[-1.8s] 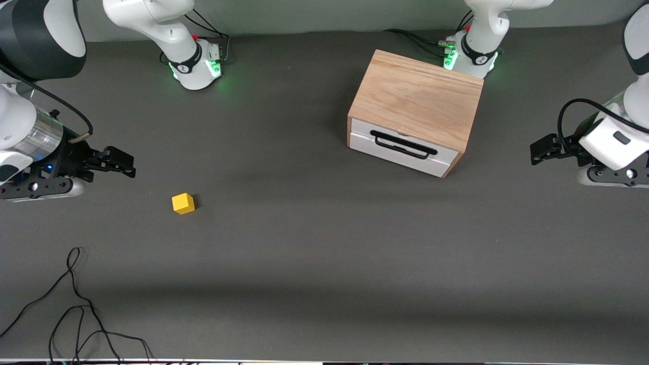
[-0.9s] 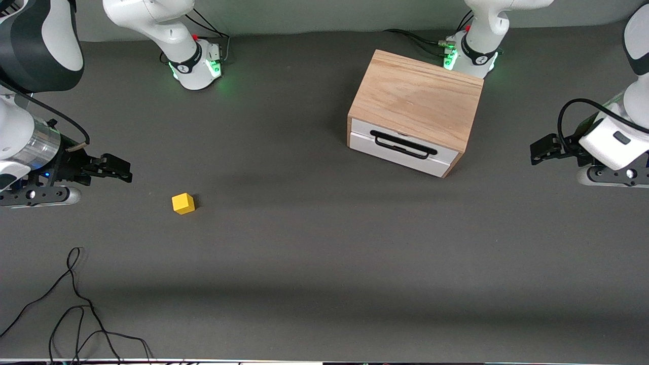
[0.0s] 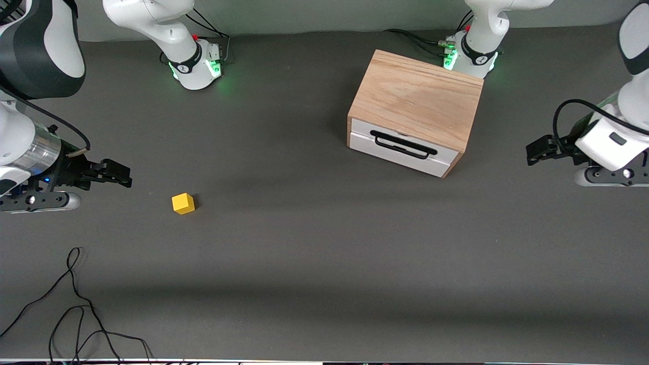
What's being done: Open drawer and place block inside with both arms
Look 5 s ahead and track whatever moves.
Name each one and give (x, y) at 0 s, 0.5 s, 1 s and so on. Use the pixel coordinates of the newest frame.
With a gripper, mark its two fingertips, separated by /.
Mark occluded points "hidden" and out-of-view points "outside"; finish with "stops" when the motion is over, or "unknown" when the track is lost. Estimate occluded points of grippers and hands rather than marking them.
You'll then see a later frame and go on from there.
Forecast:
robot's left gripper: (530, 161)/(572, 161) (461, 158)/(498, 144) (405, 160)/(429, 133) (395, 158)/(413, 128) (395, 165)/(412, 137) (393, 172)/(408, 146) (390, 170)/(404, 144) (389, 171)/(403, 146) (389, 173)/(402, 148) (386, 177)/(399, 152) (383, 185)/(396, 160)
robot's right gripper: (92, 186)/(130, 184) (108, 185)/(148, 180) stops

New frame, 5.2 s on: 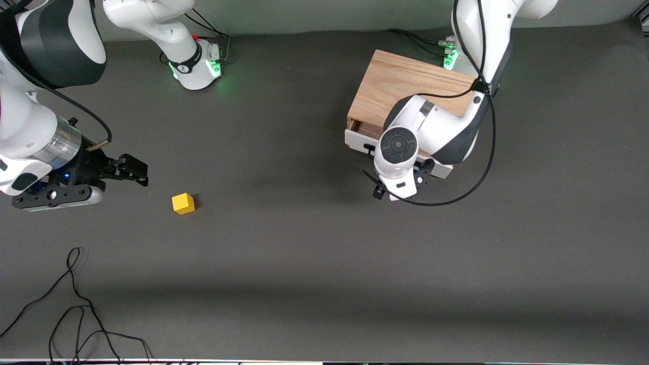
white-fronted wooden drawer with black handle: (408, 132) (404, 141) (402, 146) (397, 158) (393, 167) stops
robot's left gripper: (381, 190)/(394, 165) (375, 201)/(388, 175) (373, 205)/(386, 180) (367, 219)/(379, 193) (361, 228)/(374, 202) (368, 246)/(381, 217) (439, 243)/(461, 216) (531, 204)/(566, 190) (555, 176)/(596, 171) (556, 164)/(598, 162) (544, 161)/(587, 161)
robot's right gripper: (106, 188)/(146, 182) (106, 188)/(146, 183) (106, 189)/(145, 184) (106, 190)/(145, 185) (106, 195)/(145, 191) (105, 197)/(142, 195) (96, 195)/(133, 192) (117, 198)/(149, 194) (155, 198)/(181, 191) (168, 206)/(194, 197) (170, 206)/(190, 199)

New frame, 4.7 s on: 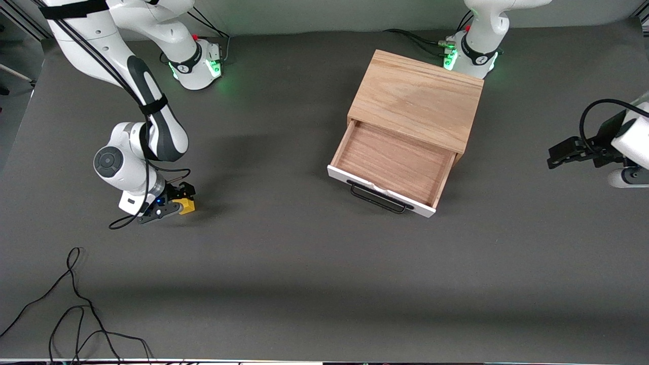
yellow block: (184, 204) (181, 206) (179, 208) (239, 194) (311, 177) (383, 160) (382, 166) (380, 172) stops
robot's right gripper: (166, 207)/(191, 198) (174, 206)/(188, 201) (175, 208)/(190, 202) (196, 192)/(215, 190) (319, 144)/(340, 146) (375, 153)/(393, 155) (373, 162)/(390, 165) (371, 162)/(390, 164) (368, 162)/(398, 165) (312, 170)/(348, 175) (194, 180)/(230, 181)

